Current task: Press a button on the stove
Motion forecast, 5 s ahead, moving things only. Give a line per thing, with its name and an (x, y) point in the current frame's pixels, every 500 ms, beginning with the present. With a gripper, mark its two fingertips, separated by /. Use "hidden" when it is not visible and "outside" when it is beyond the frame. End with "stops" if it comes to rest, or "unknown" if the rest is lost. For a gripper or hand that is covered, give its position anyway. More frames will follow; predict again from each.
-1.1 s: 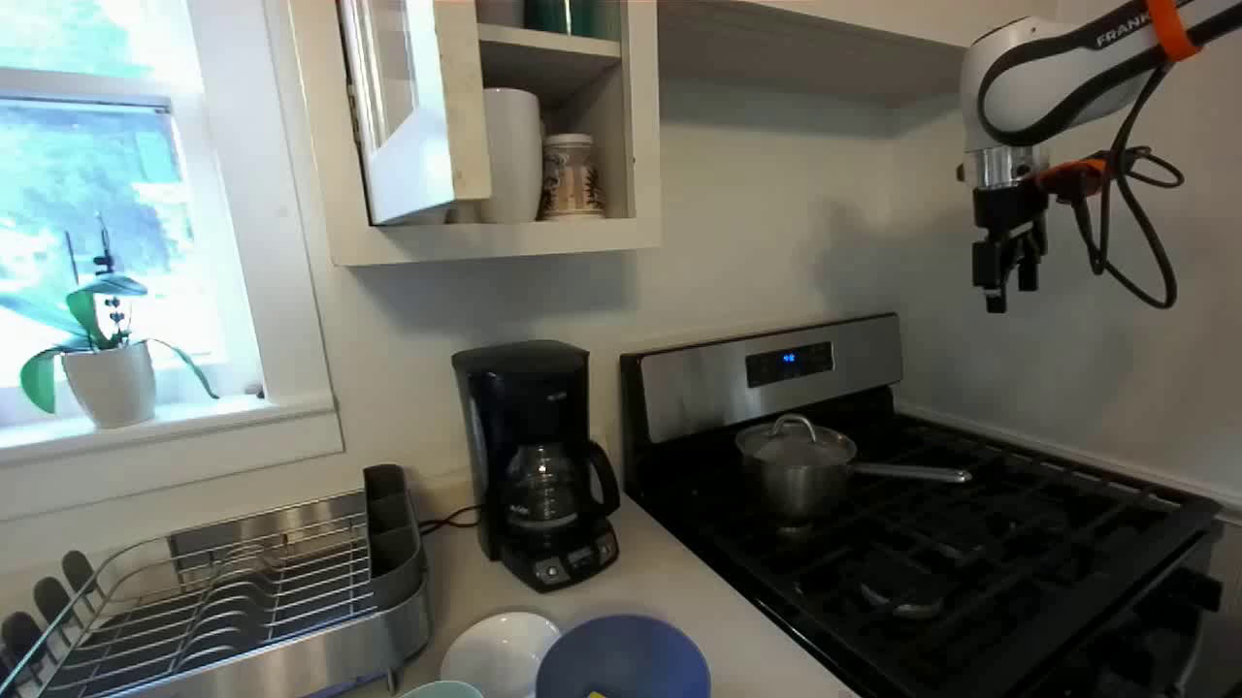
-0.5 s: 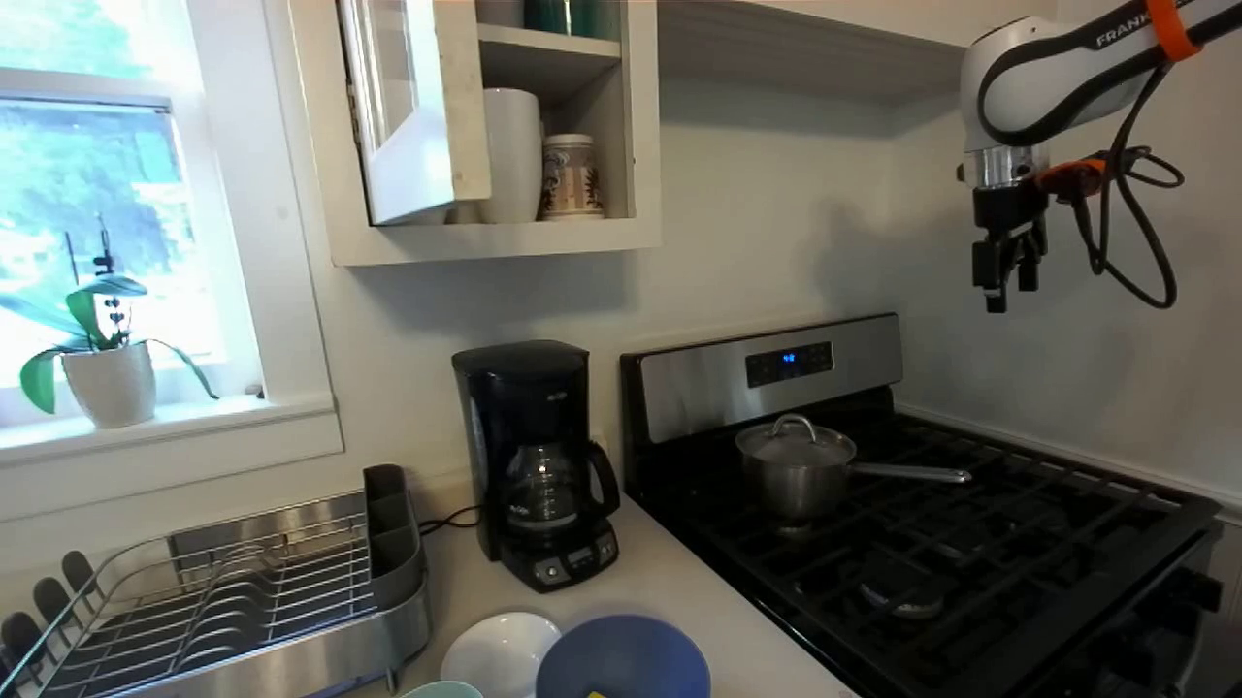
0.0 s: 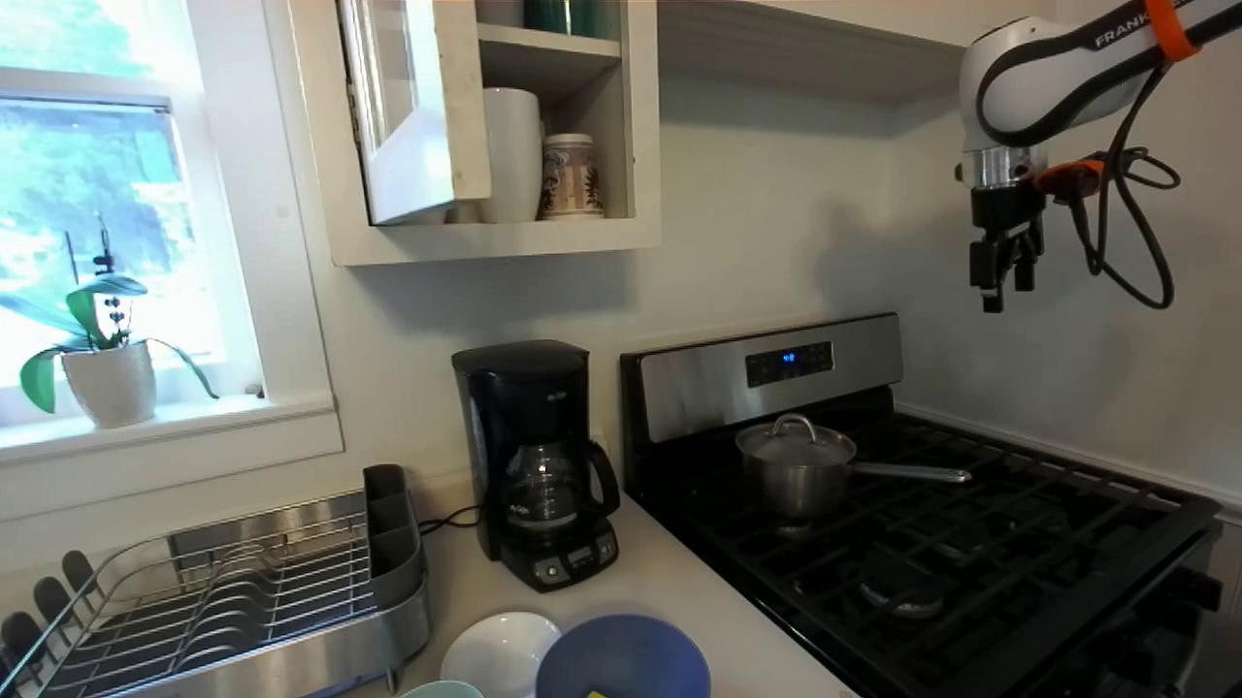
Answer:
gripper: (1024, 290)/(994, 311) (972, 307)/(945, 323) (921, 335)/(900, 346) (899, 337)/(881, 346) (881, 335)/(874, 339) (874, 338)/(873, 338) (869, 345)/(869, 345) (855, 350)/(854, 350) (845, 350)/(844, 350) (836, 348)/(835, 348) (832, 350)/(832, 350)

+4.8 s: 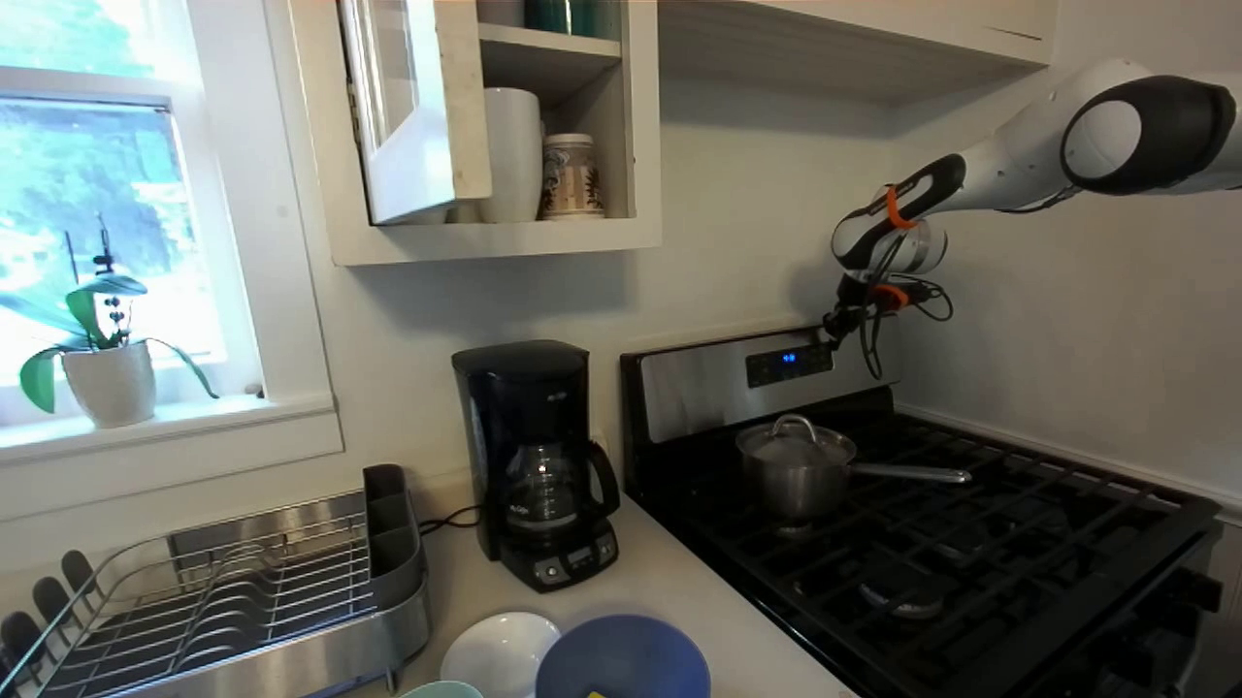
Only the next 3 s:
gripper: (833, 349)/(833, 349) (829, 351)/(829, 351) (828, 352)/(828, 352) (832, 355)/(832, 355) (872, 352)/(872, 352) (920, 351)/(918, 351) (962, 352)/(946, 355)

